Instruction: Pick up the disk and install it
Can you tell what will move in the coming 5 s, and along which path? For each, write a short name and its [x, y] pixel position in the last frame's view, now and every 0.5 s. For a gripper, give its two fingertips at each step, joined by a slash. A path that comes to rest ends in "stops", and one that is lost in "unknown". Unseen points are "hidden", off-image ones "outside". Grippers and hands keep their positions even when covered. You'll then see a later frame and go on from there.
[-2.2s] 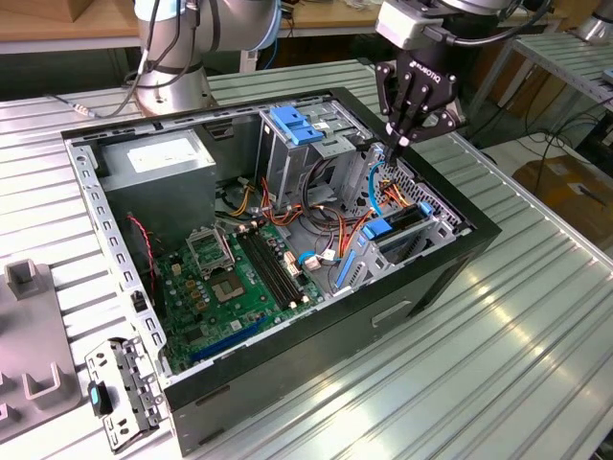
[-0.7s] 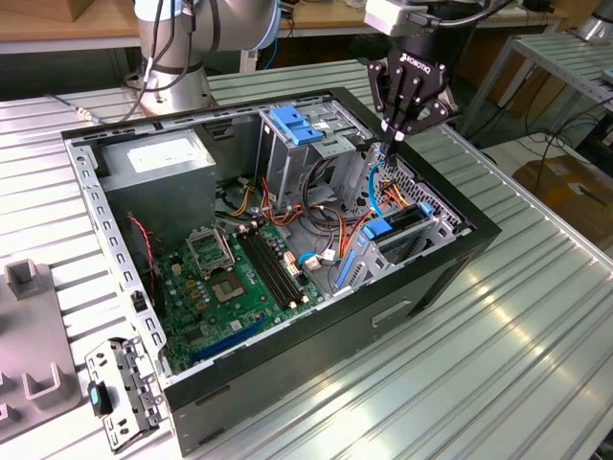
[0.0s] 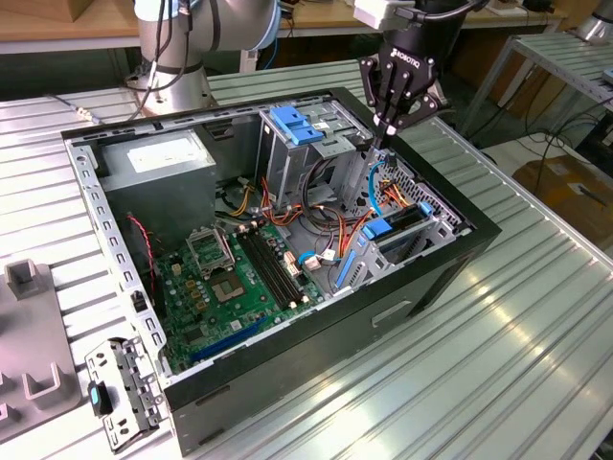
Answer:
gripper: [382, 145]/[382, 145] [380, 144]/[384, 147] [384, 147]/[395, 154] [385, 148]/[397, 155] [384, 153]/[395, 160] [387, 161]/[391, 163] [389, 163]/[389, 164] [388, 164]/[392, 167] [388, 166]/[394, 170] stops

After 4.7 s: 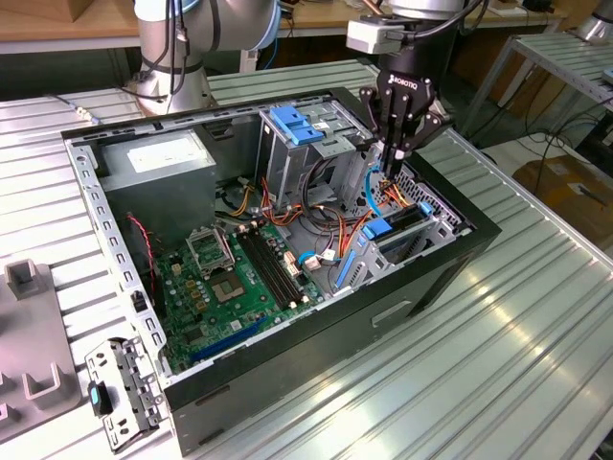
gripper: [390, 170]/[393, 171] [386, 172]/[389, 174] [385, 172]/[388, 174] [385, 172]/[388, 174] [385, 172]/[388, 174] [390, 178]/[394, 181] [391, 183]/[395, 185] [390, 187]/[394, 190] [392, 190]/[396, 192] [394, 192]/[397, 194] [398, 198]/[401, 200]

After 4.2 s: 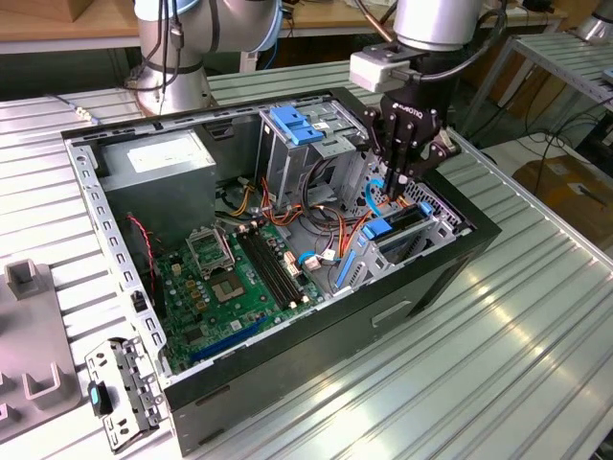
gripper: [393, 190]/[396, 193] [395, 193]/[398, 195] [398, 199]/[402, 202] [398, 199]/[401, 202] [397, 199]/[401, 202] [397, 199]/[400, 202] [396, 199]/[400, 202] [399, 204]/[403, 207] stops

